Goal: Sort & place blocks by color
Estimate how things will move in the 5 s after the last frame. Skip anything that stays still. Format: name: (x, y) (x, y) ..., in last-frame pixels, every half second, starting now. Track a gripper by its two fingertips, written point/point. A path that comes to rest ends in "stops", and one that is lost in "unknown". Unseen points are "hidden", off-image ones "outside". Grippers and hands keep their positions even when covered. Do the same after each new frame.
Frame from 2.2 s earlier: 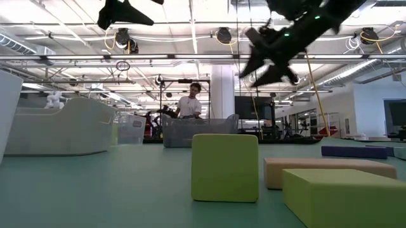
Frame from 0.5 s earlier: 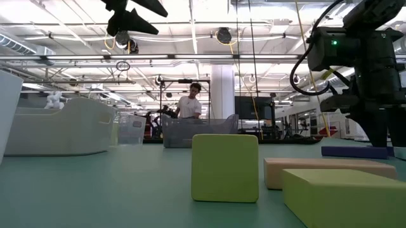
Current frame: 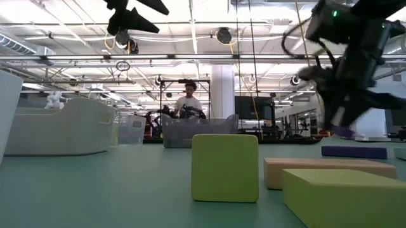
small purple block: (341, 131) (248, 14) (232, 4) hidden hidden hidden hidden hidden hidden hidden hidden
robot's left gripper: (160, 30)/(168, 13) outside outside outside outside outside outside outside outside outside outside
robot's right gripper: (320, 126)/(327, 129) (245, 9)/(246, 17) outside/(230, 6) outside outside/(195, 0) outside/(200, 3) (234, 20)/(240, 42) (263, 54)/(269, 81) (276, 35)/(273, 66) (314, 95)/(316, 111) (360, 124)/(366, 131)

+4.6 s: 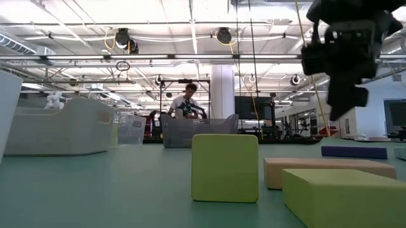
long purple block: (354, 152) (354, 152) (354, 152) (354, 152) (302, 93) (260, 32) (238, 5) hidden hidden hidden hidden
robot's left gripper: outside outside outside outside outside (135, 15)/outside (173, 1)/outside (190, 9)/(201, 4) (189, 1)/outside (193, 1)/outside outside
robot's right gripper: (327, 105)/(331, 118) (356, 121)/(362, 129) (352, 143)/(356, 148) (356, 165)/(358, 164) (320, 112)/(321, 117) (243, 10)/(244, 19) outside/(241, 3) outside outside/(196, 1) outside/(196, 0) outside/(194, 7)

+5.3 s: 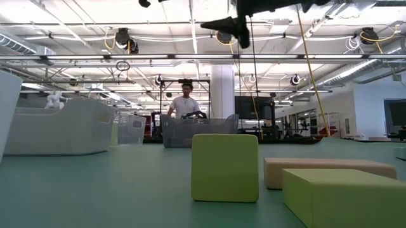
robot's right gripper: outside/(201, 24) (234, 50)/(243, 69) (228, 54)/(235, 78) (240, 7)/(236, 40) outside/(304, 32) outside (401, 65)/outside (385, 116)/outside (350, 108)/(380, 129) outside/(268, 25) (304, 35)/(290, 44)

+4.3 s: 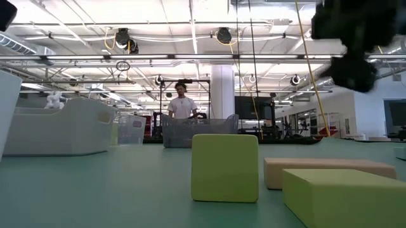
teal block: (403, 153) (403, 153) (403, 153) (403, 153) (402, 154) (389, 143) (314, 89) (258, 41) (215, 12) (196, 11) (196, 10)
robot's left gripper: outside outside outside outside outside outside (67, 72)/(79, 62) (165, 29)/(171, 21) outside (187, 4)/outside (193, 6)/(195, 3)
robot's right gripper: (312, 35)/(313, 72) outside/(260, 7) (382, 85)/(345, 88) outside/(365, 127) outside/(389, 158) outside/(399, 158) (295, 76)/(293, 81) (240, 17)/(243, 24) (208, 14)/(214, 15) (191, 12)/(197, 11) (188, 12)/(194, 9)

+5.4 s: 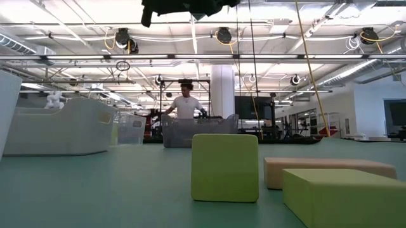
teal block: (197, 10) hidden hidden (139, 53) hidden hidden hidden hidden hidden hidden hidden
robot's left gripper: (194, 5)/(196, 2) outside outside (180, 25)/(182, 21) (67, 74)/(69, 73) (35, 85)/(39, 84) (43, 85)/(51, 81) outside (186, 28)/(181, 1) (206, 65)/(202, 44) (211, 107)/(206, 96)
robot's right gripper: (192, 13)/(199, 10) (216, 19)/(229, 8) (209, 32)/(224, 37) (217, 58)/(231, 69) (207, 51)/(219, 73) (299, 56)/(307, 90) (296, 54)/(294, 89) (322, 62)/(308, 98) outside/(373, 91) (405, 33)/(376, 90) (393, 36)/(369, 91)

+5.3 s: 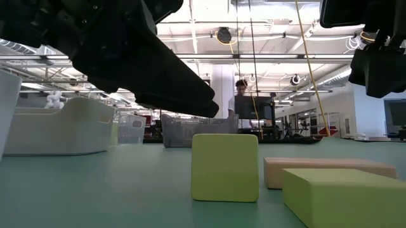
green cube: (225, 168) (226, 168) (229, 168) hidden hidden hidden hidden (150, 83) hidden hidden hidden
robot's left gripper: (211, 106)/(204, 93) (232, 123)/(230, 114) (228, 153)/(228, 152) (238, 87)/(239, 81) outside outside (181, 35)/(184, 33) (124, 94)/(126, 95) (108, 110)/(111, 111) (108, 107)/(115, 111) (133, 61)/(142, 55)
robot's right gripper: (393, 37)/(369, 91) (375, 42)/(357, 91) (375, 42)/(357, 91) (379, 45)/(356, 92) (325, 59)/(316, 91) (270, 70)/(271, 83) (245, 84)/(255, 94) (238, 88)/(252, 98) (230, 77)/(244, 89) (233, 66)/(244, 90) (279, 45)/(273, 76)

